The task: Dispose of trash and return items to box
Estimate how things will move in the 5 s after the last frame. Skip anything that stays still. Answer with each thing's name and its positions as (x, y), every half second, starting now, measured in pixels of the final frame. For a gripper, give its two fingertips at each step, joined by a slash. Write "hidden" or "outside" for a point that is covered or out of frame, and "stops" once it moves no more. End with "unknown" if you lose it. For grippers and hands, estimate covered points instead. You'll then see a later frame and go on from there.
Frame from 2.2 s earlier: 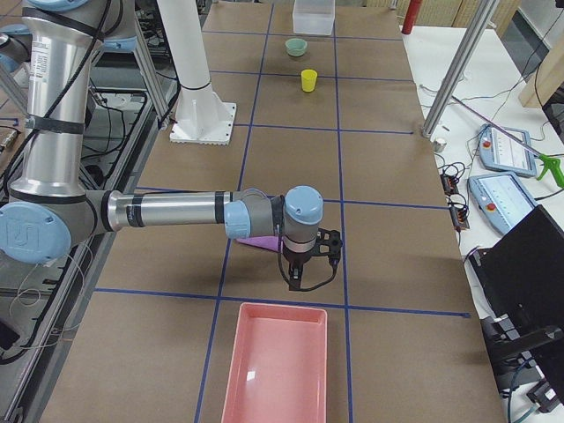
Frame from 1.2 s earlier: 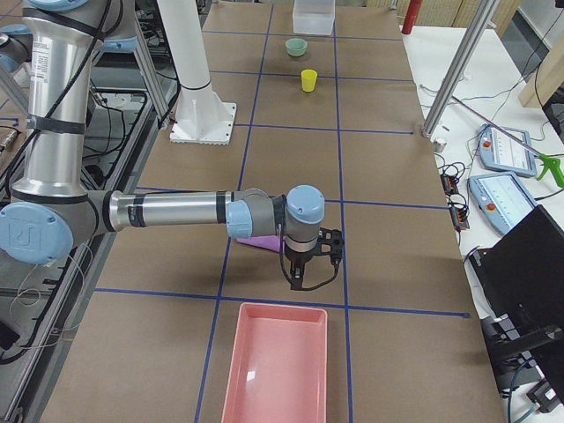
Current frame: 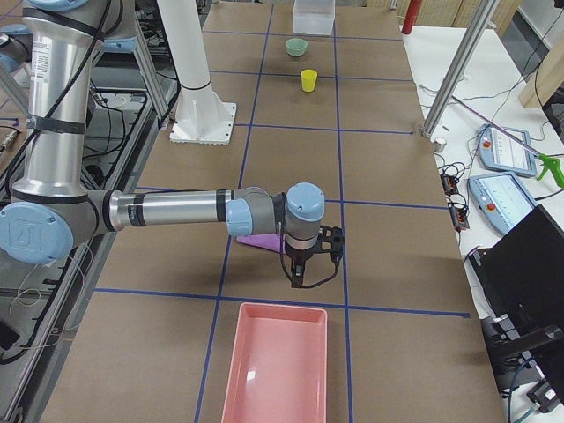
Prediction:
pale green bowl: (296, 47) (296, 47) (296, 47) (296, 47) (296, 47) (297, 46) (297, 46) (303, 39) (315, 20) (321, 6) (319, 2)
robot's left gripper: outside/(321, 1) outside/(317, 6) (315, 21)/(310, 28) (306, 32)/(301, 39) (303, 39)/(299, 46) (303, 43)/(299, 48) (301, 47)/(301, 47) (301, 42)/(301, 42) (315, 22)/(315, 22) (324, 5)/(323, 5) (319, 7)/(319, 7)
robot's right gripper: (298, 256)/(297, 285) (299, 255)/(298, 283) (301, 253)/(300, 281) (301, 252)/(300, 280) (300, 252)/(300, 280) (300, 252)/(300, 281) (300, 252)/(300, 280) (300, 251)/(300, 279) (303, 249)/(303, 277) (307, 241)/(306, 268) (308, 233)/(306, 259)

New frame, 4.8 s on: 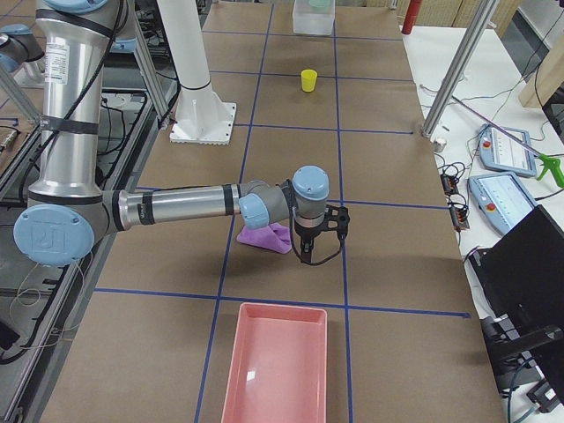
purple cloth: (265, 235) (265, 235) (265, 235) (265, 235) (265, 235) (266, 235) (270, 233) (273, 232) (279, 236) (291, 255) (296, 278)
pale green bowl: (320, 1) (318, 5) (317, 10) (317, 13) (319, 15) (320, 17) (320, 17) (320, 17) (320, 17) hidden hidden
robot's left gripper: (321, 5)/(321, 5) (316, 10)/(316, 10) (315, 11)/(315, 11) (327, 5)/(326, 8) (334, 6)/(335, 10) (334, 13)/(336, 17) (334, 17)/(336, 21) (328, 26)/(332, 30) (318, 44)/(323, 48) (309, 64)/(313, 71) (303, 73)/(306, 80)
robot's right gripper: (308, 235)/(307, 261) (307, 230)/(305, 256) (304, 226)/(303, 251) (297, 219)/(296, 243) (285, 219)/(283, 242) (277, 216)/(274, 238) (271, 222)/(269, 238) (271, 227)/(271, 228) (285, 227)/(285, 229) (301, 248)/(301, 249) (306, 261)/(306, 262)

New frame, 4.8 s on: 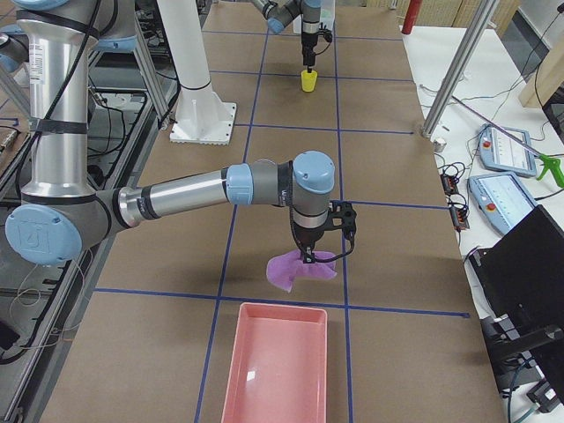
purple cloth: (299, 268) (290, 296) (282, 325) (276, 343) (271, 360) (271, 363) stops
yellow cup: (308, 80) (311, 74) (314, 67) (323, 41) (333, 10) (327, 6) (320, 6) (312, 6) (311, 11) (311, 18) (311, 19)
robot's left gripper: (304, 70)/(308, 77) (302, 76)/(305, 81) (309, 69)/(309, 69) (325, 40)/(325, 40) (333, 7)/(333, 7) outside (313, 2)/(313, 2) (311, 7)/(311, 7) (310, 13)/(310, 13) (309, 18)/(309, 18) (314, 13)/(313, 17)
robot's right gripper: (306, 257)/(306, 259) (306, 272)/(306, 274) (293, 312)/(293, 313) (273, 344)/(273, 346) (274, 345)/(275, 354) (290, 308)/(296, 342) (306, 272)/(309, 304) (310, 257)/(312, 288) (312, 232)/(313, 260) (312, 228)/(312, 256) (311, 228)/(311, 256)

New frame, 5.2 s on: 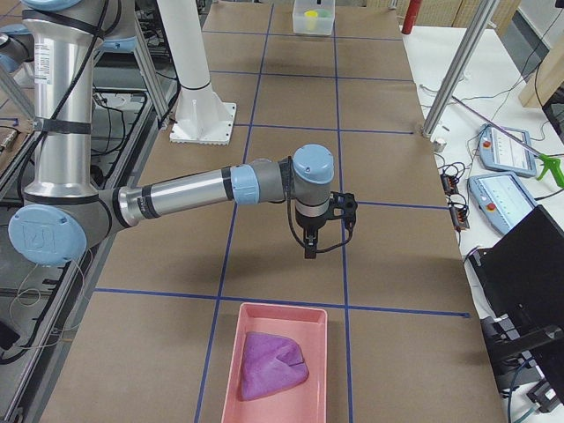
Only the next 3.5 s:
robot's left gripper: (318, 5)/(317, 10) (317, 1)/(317, 7) (317, 1)/(314, 7) outside/(316, 2) stops
robot's right gripper: (311, 228)/(311, 256) (309, 230)/(308, 258) (305, 234)/(304, 263) (300, 238)/(301, 267) stops

